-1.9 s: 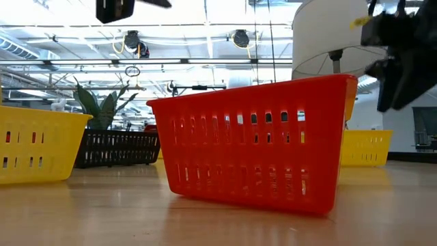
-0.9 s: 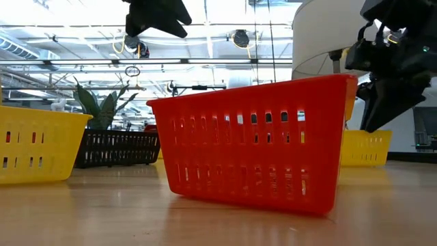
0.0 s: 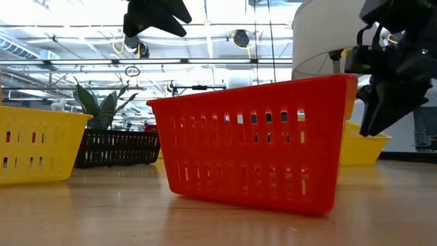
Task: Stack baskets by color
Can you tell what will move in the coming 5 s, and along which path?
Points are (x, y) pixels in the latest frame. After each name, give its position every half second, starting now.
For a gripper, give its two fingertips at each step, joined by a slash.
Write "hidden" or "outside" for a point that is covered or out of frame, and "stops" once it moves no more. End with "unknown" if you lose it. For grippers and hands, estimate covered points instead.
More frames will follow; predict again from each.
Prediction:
yellow plastic basket: (346, 142) (343, 147) (348, 145) (321, 109) (275, 63) (265, 63) (254, 63) (249, 65) (248, 67) (247, 70) (246, 71)
robot's left gripper: (186, 35)/(191, 24) (184, 30)/(188, 17) (185, 32)/(190, 20) (207, 9)/outside outside outside (227, 26)/(228, 11) (238, 37)/(239, 30) (238, 48)/(238, 40) (246, 54)/(247, 49) (246, 53)/(246, 52)
robot's right gripper: (366, 132)/(360, 132) (351, 123)/(345, 124) (368, 146)/(362, 145) (335, 102)/(335, 102) (286, 46)/(286, 46) (258, 44)/(258, 44) (256, 44)/(256, 44) (258, 45)/(258, 46) (256, 54)/(256, 54) (257, 58)/(257, 58) (256, 59)/(256, 59)

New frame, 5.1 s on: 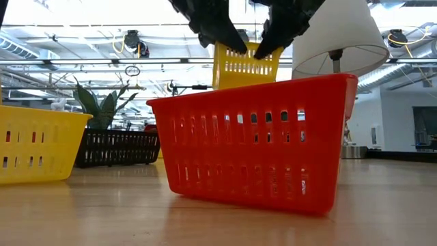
yellow plastic basket: (246, 72) (249, 69) (238, 60) (208, 22) (189, 26) (173, 34) (169, 44) (167, 49) (169, 72) (171, 95) (172, 114)
robot's left gripper: (245, 53)/(245, 53) (244, 53)/(244, 52) (232, 39)/(232, 38) (202, 6)/(201, 6) (184, 7)/(184, 7) (169, 23)/(169, 23) (166, 33)/(166, 33) (164, 39)/(164, 39) (169, 60)/(169, 60) (170, 88)/(170, 88) (167, 103)/(167, 103)
robot's right gripper: (255, 58)/(255, 58) (247, 24)/(246, 34) outside/(265, 6) outside outside/(279, 4) outside/(281, 2) outside/(280, 3) outside/(280, 5) outside/(279, 8) outside/(278, 12) outside/(278, 13)

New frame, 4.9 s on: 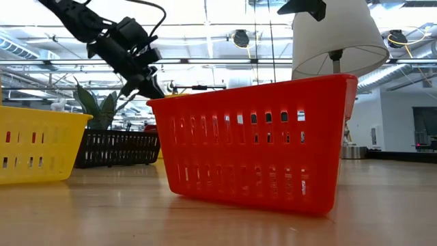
yellow plastic basket: (172, 113) (173, 121) (174, 127) (174, 129) (172, 135) (170, 141) (172, 144) stops
robot's left gripper: (167, 101)/(167, 102) (172, 116)/(172, 116) (169, 121)/(169, 121) (169, 123)/(168, 123) (168, 123)/(167, 124) (167, 123)/(165, 126) (167, 110)/(169, 112) (154, 102)/(164, 94) (145, 75)/(155, 58) (127, 57)/(136, 32) (127, 55)/(130, 31)
robot's right gripper: outside/(278, 13) outside/(278, 13) outside/(278, 13) (273, 2)/(276, 15) (271, 4)/(274, 17) (270, 4)/(274, 16) (270, 3)/(274, 16) outside/(275, 12) outside outside outside

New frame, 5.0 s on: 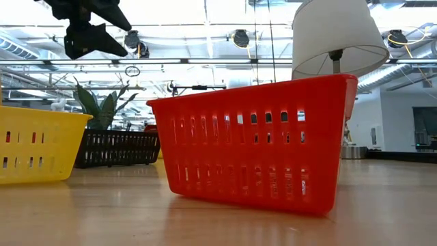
red plastic basket: hidden hidden hidden hidden hidden hidden hidden (224, 98) (233, 66) (231, 34) (222, 24)
robot's left gripper: (127, 55)/(130, 31) (112, 45)/(107, 16) (106, 40)/(102, 8) (109, 41)/(108, 10) (108, 42)/(107, 11) (112, 49)/(114, 20) (118, 53)/(122, 26) (119, 58)/(125, 33) (118, 63)/(127, 41) (120, 64)/(130, 43) (119, 64)/(128, 45)
robot's right gripper: outside outside (226, 41)/(229, 51) (222, 80)/(223, 90) (232, 112)/(232, 120) (224, 131)/(224, 136) (227, 135)/(227, 135) (233, 99)/(233, 99) (243, 47)/(243, 47) (240, 9)/(240, 9) (224, 13)/(224, 13)

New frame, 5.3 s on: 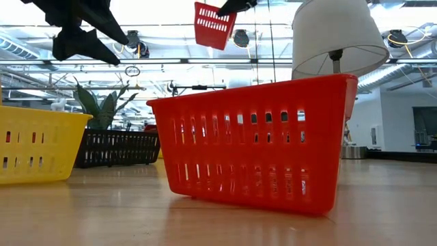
red plastic basket: (214, 26) (217, 40) (218, 69) (217, 97) hidden hidden hidden hidden hidden hidden hidden
robot's right gripper: (219, 15)/(219, 15) (222, 29)/(222, 29) (223, 59)/(223, 59) (225, 90)/(225, 90) (219, 113)/(219, 113) (221, 115)/(221, 115) (225, 122)/(225, 122) (222, 122)/(222, 122) (222, 127)/(222, 126) (218, 118)/(219, 118) (224, 129)/(224, 129)

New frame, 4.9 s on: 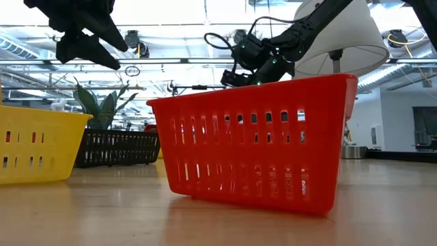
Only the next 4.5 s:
robot's left gripper: (121, 69)/(128, 52) (122, 70)/(129, 53) (121, 70)/(128, 53) (121, 70)/(128, 53) (121, 70)/(129, 53) (114, 70)/(119, 51) (98, 77)/(95, 57) (86, 74)/(75, 51) (25, 51)/outside outside
robot's right gripper: (223, 127)/(223, 127) (226, 141)/(226, 141) (225, 140)/(225, 140) (223, 136)/(223, 136) (219, 133)/(219, 133) (223, 101)/(223, 101) (242, 59)/(242, 59) (257, 33)/(257, 33) (263, 28)/(263, 28) (263, 27)/(263, 27)

